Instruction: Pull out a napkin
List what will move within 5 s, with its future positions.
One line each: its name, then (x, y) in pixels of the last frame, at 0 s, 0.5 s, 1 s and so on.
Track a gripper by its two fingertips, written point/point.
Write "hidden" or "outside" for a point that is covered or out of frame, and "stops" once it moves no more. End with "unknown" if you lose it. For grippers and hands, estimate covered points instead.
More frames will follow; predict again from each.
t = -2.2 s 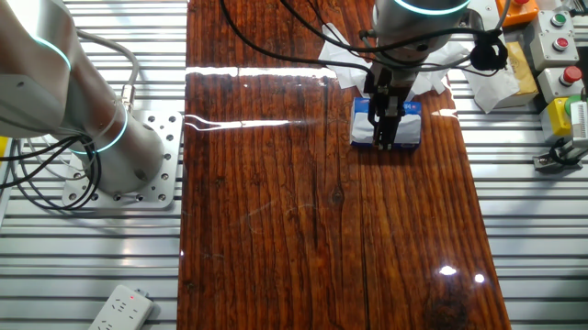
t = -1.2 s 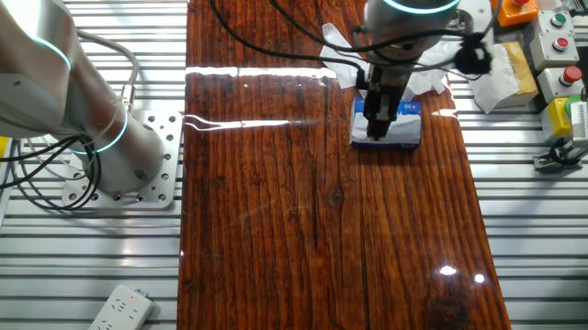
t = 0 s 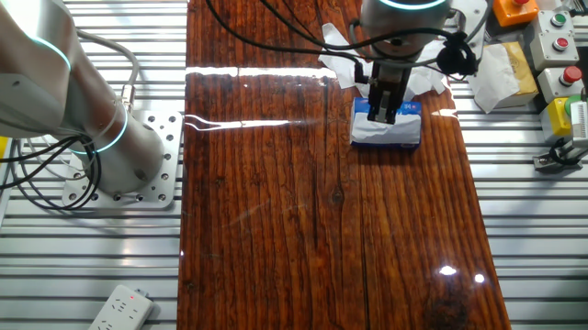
gripper: (382, 118)/(382, 118) (388, 118)/(388, 118) (399, 119)/(399, 119) (414, 119)/(414, 119) (424, 120)/(424, 120) (420, 129)/(420, 129) (416, 125)/(416, 125) (409, 121)/(409, 121) (403, 124)/(403, 124) (396, 129)/(396, 129) (388, 132)/(388, 132)

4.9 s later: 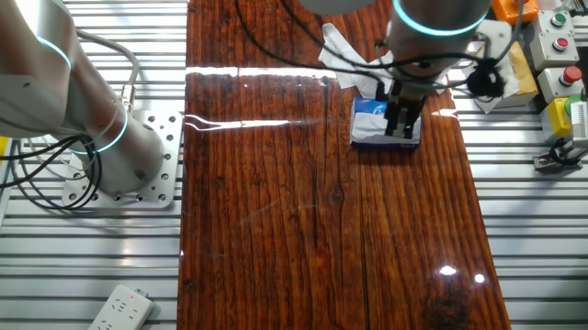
gripper: (394, 131)/(394, 131) (373, 127)/(373, 127) (365, 128)/(365, 128) (381, 129)/(381, 129) (401, 126)/(401, 126) (419, 125)/(419, 125) (414, 134)/(414, 134) (409, 131)/(409, 131) (405, 128)/(405, 128) (397, 126)/(397, 126) (390, 127)/(390, 127)

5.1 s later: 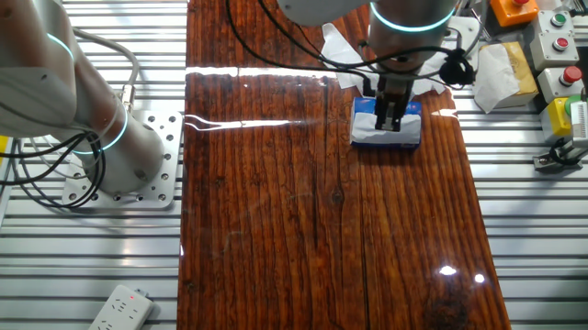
gripper: (385, 126)/(385, 126) (371, 129)/(371, 129) (371, 130)/(371, 130) (370, 129)/(370, 129) (369, 129)/(369, 129) (370, 130)/(370, 130) (370, 130)/(370, 130) (370, 130)/(370, 130) (369, 130)/(369, 130) (371, 131)/(371, 131) (385, 126)/(385, 126)

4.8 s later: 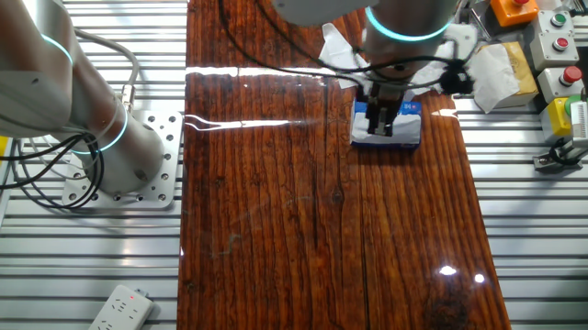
gripper: (375, 130)/(375, 130) (386, 125)/(386, 125) (391, 124)/(391, 124) (390, 129)/(390, 129) (390, 128)/(390, 131) (392, 123)/(390, 138) (390, 116)/(386, 149) (387, 119)/(382, 154) (384, 115)/(377, 149) (377, 118)/(370, 146) (377, 118)/(370, 146)

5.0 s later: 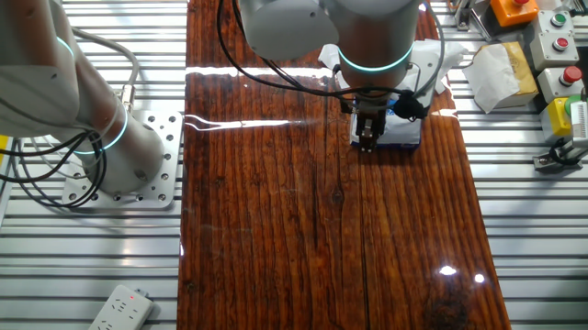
gripper: (377, 118)/(370, 146) (377, 118)/(370, 146) (377, 118)/(370, 146) (375, 108)/(370, 132) (373, 111)/(373, 117) stops

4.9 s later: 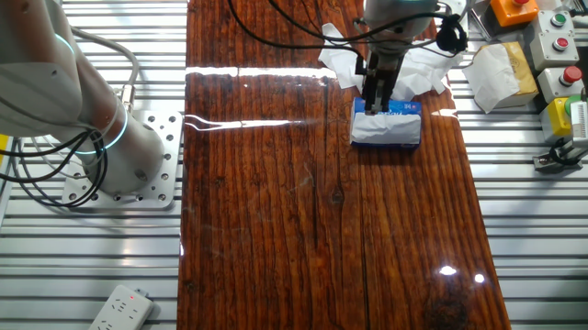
gripper: (371, 113)/(371, 113) (372, 113)/(372, 113) (372, 113)/(372, 113) (387, 109)/(387, 109) (396, 110)/(396, 110) (405, 117)/(405, 117) (414, 120)/(414, 120) (416, 117)/(416, 124) (416, 114)/(416, 131) stops

